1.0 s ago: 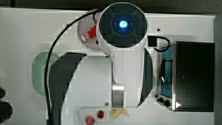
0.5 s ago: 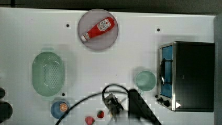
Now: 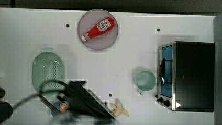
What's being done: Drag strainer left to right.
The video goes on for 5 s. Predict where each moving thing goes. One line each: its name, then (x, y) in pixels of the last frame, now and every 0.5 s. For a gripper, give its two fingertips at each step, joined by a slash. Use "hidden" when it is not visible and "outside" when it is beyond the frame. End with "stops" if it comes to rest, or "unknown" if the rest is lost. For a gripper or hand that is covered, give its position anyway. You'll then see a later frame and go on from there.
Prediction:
green oval strainer: (49, 74) (49, 74) (49, 74) (49, 74) (50, 74) (52, 74) (68, 74) (83, 74) (98, 73) (114, 73) (121, 75)
gripper: (101, 108)/(80, 87) (55, 87)/(39, 74) (50, 85)/(42, 70) (55, 80)/(53, 65) (61, 86)/(60, 72) (64, 82)/(64, 68) (79, 83)/(80, 69) (94, 81)/(95, 68) (107, 80)/(108, 66) (121, 81)/(123, 68) (129, 84)/(131, 70)

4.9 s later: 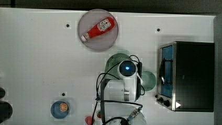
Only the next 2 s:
gripper: (127, 83)/(129, 70) (131, 84)/(131, 70) (127, 82)/(121, 67) (133, 84)/(119, 64) (138, 89)/(120, 68)

